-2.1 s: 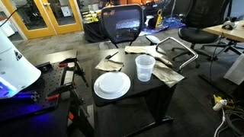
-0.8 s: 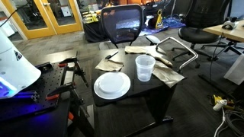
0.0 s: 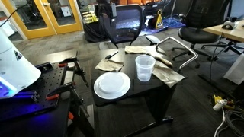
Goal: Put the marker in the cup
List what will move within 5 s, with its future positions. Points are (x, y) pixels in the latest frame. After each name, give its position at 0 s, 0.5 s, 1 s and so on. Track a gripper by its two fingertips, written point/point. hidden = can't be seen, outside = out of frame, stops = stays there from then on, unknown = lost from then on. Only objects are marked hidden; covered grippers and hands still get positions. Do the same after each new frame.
black and grey marker: (112, 55) (112, 55) (112, 55) (112, 55) (112, 55) (112, 55) (112, 55) (112, 55) (112, 55) (115, 51) (123, 41)
gripper: (112, 26)/(102, 24) (112, 27)/(102, 25) (116, 38)/(105, 36) (120, 44)/(109, 42) (120, 48)/(110, 46) (120, 51)/(110, 48) (119, 52)/(109, 49) (117, 53)/(110, 51) (115, 52)/(114, 52) (117, 50)/(116, 49) (126, 38)/(125, 38)

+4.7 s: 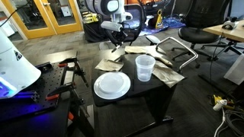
black and grey marker: (117, 47) (126, 36) (132, 29) (137, 24) (138, 24) (146, 23) (148, 22) (147, 22) (147, 25) (146, 34) (147, 40)
gripper: (121, 45)/(119, 44) (131, 32)/(130, 32) (137, 23)/(136, 23) (141, 21)/(140, 21) (141, 21)/(140, 21) (151, 21)/(151, 20) (149, 20)/(150, 20) (146, 19)/(148, 19) (149, 20)/(152, 20) (147, 31)/(149, 30) (148, 36)/(151, 35)

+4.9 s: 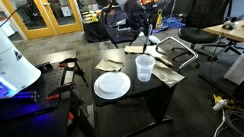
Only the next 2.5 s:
black and grey marker: (147, 39) (148, 45) (148, 52) (148, 58) (146, 63) (145, 69)
gripper: (148, 35)/(150, 35) (149, 41)/(151, 41) (149, 48)/(151, 48) (148, 55)/(150, 55) (145, 60)/(150, 60) (142, 55)/(157, 54)

